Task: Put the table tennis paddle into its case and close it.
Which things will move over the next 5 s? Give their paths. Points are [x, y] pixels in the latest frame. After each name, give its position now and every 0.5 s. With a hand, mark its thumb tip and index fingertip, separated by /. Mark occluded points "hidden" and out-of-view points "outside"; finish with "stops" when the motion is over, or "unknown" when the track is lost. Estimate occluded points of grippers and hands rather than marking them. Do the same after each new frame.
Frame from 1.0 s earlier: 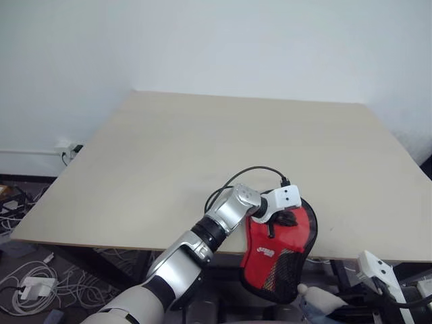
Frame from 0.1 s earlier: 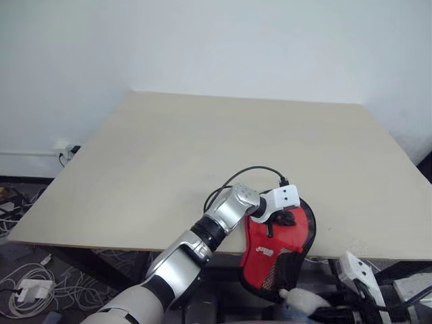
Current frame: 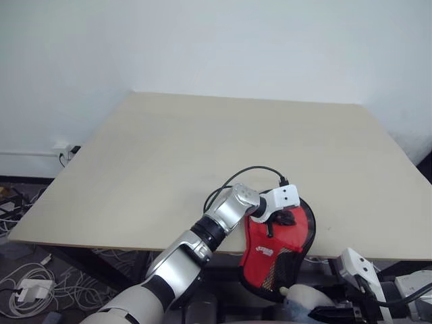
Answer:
red and black paddle case: [277, 244] [275, 243] [272, 242] [270, 241] [270, 240] [269, 239] [266, 221] [275, 204] [284, 192] [281, 190] [280, 190]
blue and white plush keychain: [304, 305] [286, 304] [268, 303] [297, 302] [266, 304] [257, 304] [263, 284] [273, 270] [283, 266] [281, 263] [282, 261]
left robot hand: [271, 237]/[295, 224] [266, 233]/[290, 220] [262, 229]/[285, 217] [253, 225]/[275, 212] [228, 217]/[254, 205] [221, 222]/[248, 209] [221, 225]/[248, 212] [223, 229]/[249, 216] [221, 229]/[247, 216] [214, 227]/[240, 213] [203, 221]/[228, 205]
right robot hand: [308, 315]/[307, 297] [303, 274]/[301, 261] [298, 233]/[296, 226] [296, 208]/[293, 204] [297, 208]/[294, 204] [296, 207]/[292, 202] [289, 186]/[285, 181] [301, 177]/[299, 170] [315, 175]/[312, 165] [315, 178]/[309, 163] [310, 188]/[297, 165]

